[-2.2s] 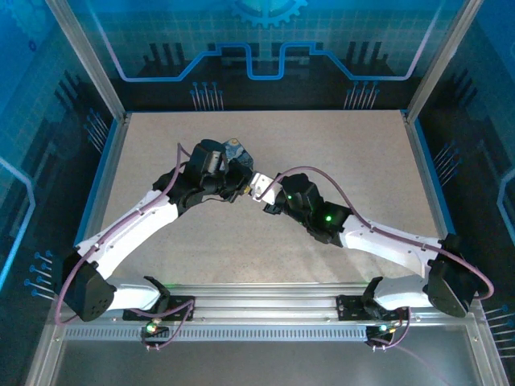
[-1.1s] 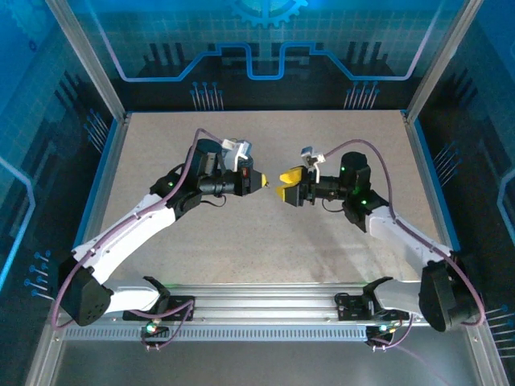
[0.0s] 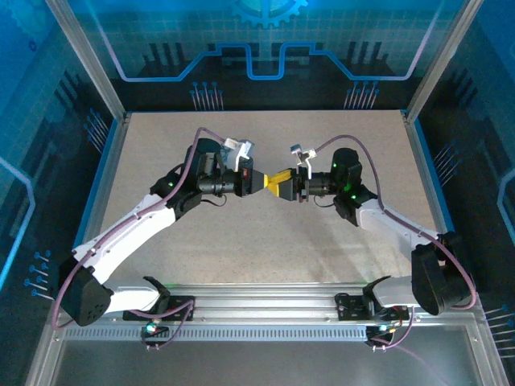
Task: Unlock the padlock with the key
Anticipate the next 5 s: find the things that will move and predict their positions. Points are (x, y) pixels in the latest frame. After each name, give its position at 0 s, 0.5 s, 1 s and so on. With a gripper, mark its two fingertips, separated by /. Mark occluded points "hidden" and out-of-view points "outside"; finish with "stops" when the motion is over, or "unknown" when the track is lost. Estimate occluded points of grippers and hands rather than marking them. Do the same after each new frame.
Starry Night tin box: (225, 166) (225, 166) (225, 166) (225, 166) (225, 166) (225, 166) (235, 165) (246, 167) (257, 170) (266, 173) (266, 173)
small key: (269, 184) (268, 184) (273, 187) (283, 192) (290, 196) (292, 197) (299, 196) (296, 194) (290, 192) (281, 187) (271, 176)
small blue padlock: hidden hidden hidden hidden (235, 183) (235, 183) (239, 185) (244, 187) (250, 189) (255, 191) (255, 191)
robot's left gripper: (269, 180)/(269, 180) (268, 180)/(269, 181) (266, 180)/(270, 181) (241, 162)/(262, 166) (238, 153)/(260, 156) (243, 159)/(263, 163) (251, 163)/(269, 167) (271, 179)/(287, 186) (268, 180)/(287, 187) (226, 185)/(247, 187) (233, 191)/(251, 192)
robot's right gripper: (269, 186)/(269, 182) (269, 186)/(269, 184) (269, 186)/(269, 186) (279, 189)/(280, 189) (292, 194)/(293, 194) (294, 195)/(294, 195) (303, 195)/(303, 195) (311, 196)/(311, 196) (310, 197)/(311, 197) (281, 183)/(282, 183) (273, 176)/(273, 176)

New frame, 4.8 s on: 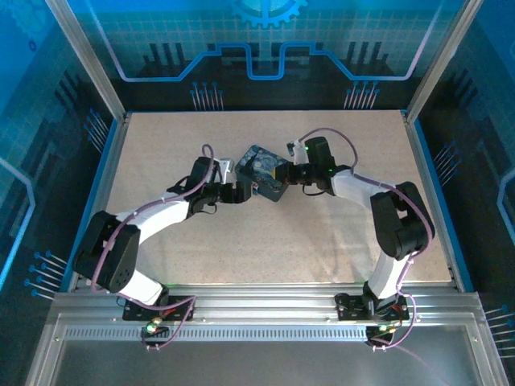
small key: (271, 175) (271, 178) (271, 178) (271, 178) (271, 178) (271, 178) (271, 178) (272, 177) (281, 173) (285, 185) (282, 209)
robot's left gripper: (230, 189)/(249, 190) (236, 191)/(253, 192) (241, 192)/(256, 194) (245, 191)/(258, 193) (249, 190)/(259, 191) (254, 191)/(260, 193) (254, 191)/(261, 193) (256, 191)/(261, 192) (260, 197)/(264, 198) (259, 204)/(263, 203) (259, 208)/(263, 207)
robot's right gripper: (274, 174)/(274, 174) (273, 177)/(273, 177) (273, 177)/(273, 177) (273, 177)/(273, 177) (273, 177)/(273, 177) (273, 177)/(273, 177) (273, 177)/(273, 177) (274, 176)/(274, 176) (280, 172)/(281, 172) (296, 185)/(296, 184) (287, 212)/(287, 212)

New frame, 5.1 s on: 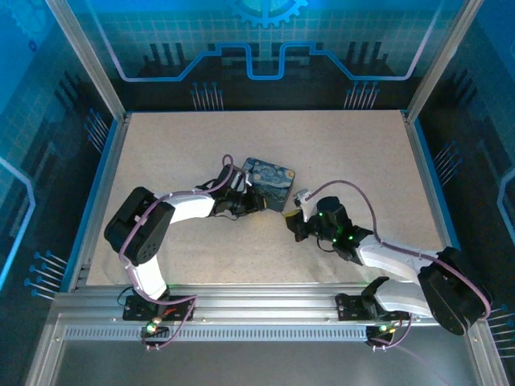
small key: (282, 214) (274, 215) (273, 211) (273, 208) (273, 206) (273, 204) (273, 202) (272, 201) stops
robot's left gripper: (260, 208)/(264, 207) (262, 206)/(266, 204) (265, 203)/(269, 201) (266, 204)/(269, 201) (266, 203)/(269, 201) (266, 203)/(269, 201) (267, 200)/(270, 198) stops
robot's right gripper: (285, 216)/(286, 216) (279, 219)/(279, 219) (275, 215)/(275, 215) (276, 211)/(277, 211) (276, 209)/(277, 209) (276, 208)/(276, 208) (276, 205)/(276, 205) (276, 204)/(276, 204) stops

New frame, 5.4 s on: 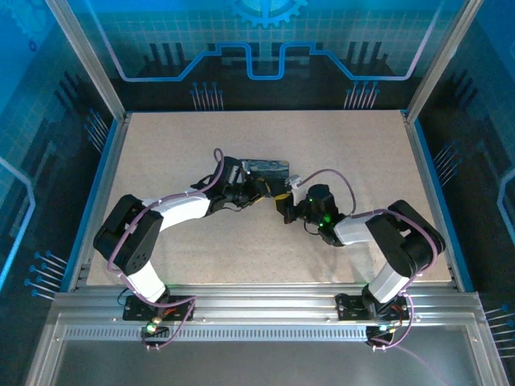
robot's left gripper: (265, 195)/(268, 192) (265, 196)/(269, 194) (265, 198)/(268, 195) (265, 197)/(268, 195) (263, 196)/(267, 194) (262, 196)/(266, 194) (262, 196)/(265, 193) (263, 195)/(266, 192) (264, 194)/(267, 192) (267, 203)/(273, 198) (260, 205)/(270, 197)

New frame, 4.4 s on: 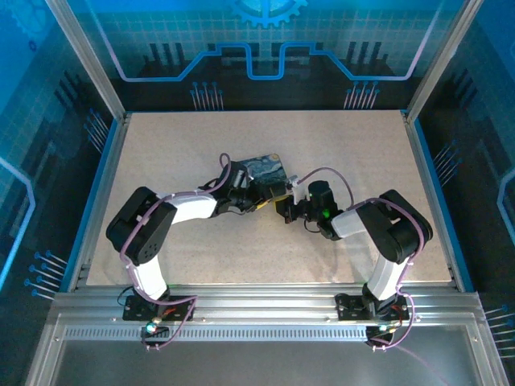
Starry Night tin box: (261, 178) (259, 181) (258, 185) (257, 189) (258, 189) (258, 189) (260, 189) stops
small key: (274, 203) (272, 205) (270, 211) (268, 214) stops
small blue padlock: (270, 200) (269, 204) (267, 208) stops
robot's left gripper: (267, 201)/(272, 197) (261, 208)/(272, 201) (246, 211)/(257, 202) (244, 214)/(253, 203) (251, 219)/(258, 209) (257, 220)/(262, 211) (258, 216)/(262, 209) (263, 212)/(264, 209) stops
robot's right gripper: (273, 202)/(274, 202) (275, 208)/(275, 208) (274, 212)/(274, 212) (271, 216)/(271, 216) (270, 217)/(271, 217) (269, 216)/(269, 217) (267, 216)/(267, 216) (268, 215)/(268, 216) (272, 215)/(277, 217) (281, 206)/(298, 202) (285, 203)/(304, 185)

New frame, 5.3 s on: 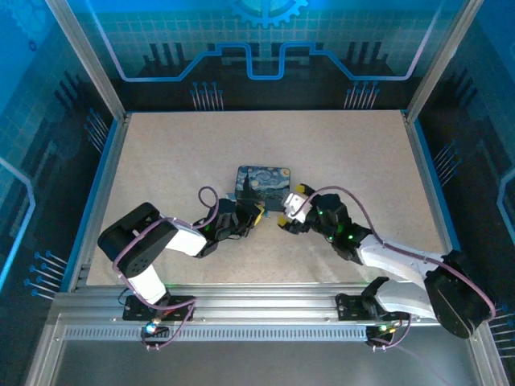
robot's left gripper: (260, 212)/(261, 211) (261, 212)/(261, 210) (261, 212)/(261, 210) (261, 211)/(261, 210) (261, 211)/(261, 210) (260, 210)/(260, 209) (259, 210)/(260, 209) (259, 209)/(260, 208) (259, 211)/(259, 209) (247, 209)/(253, 199) (223, 191)/(239, 178)
robot's right gripper: (281, 214)/(295, 190) (270, 228)/(276, 202) (264, 226)/(268, 208) (266, 220)/(268, 212) (267, 216)/(268, 213) (267, 213)/(267, 213) (266, 213)/(267, 212) (266, 213)/(266, 213) (265, 215)/(265, 215) (268, 217)/(268, 216) (275, 217)/(275, 217)

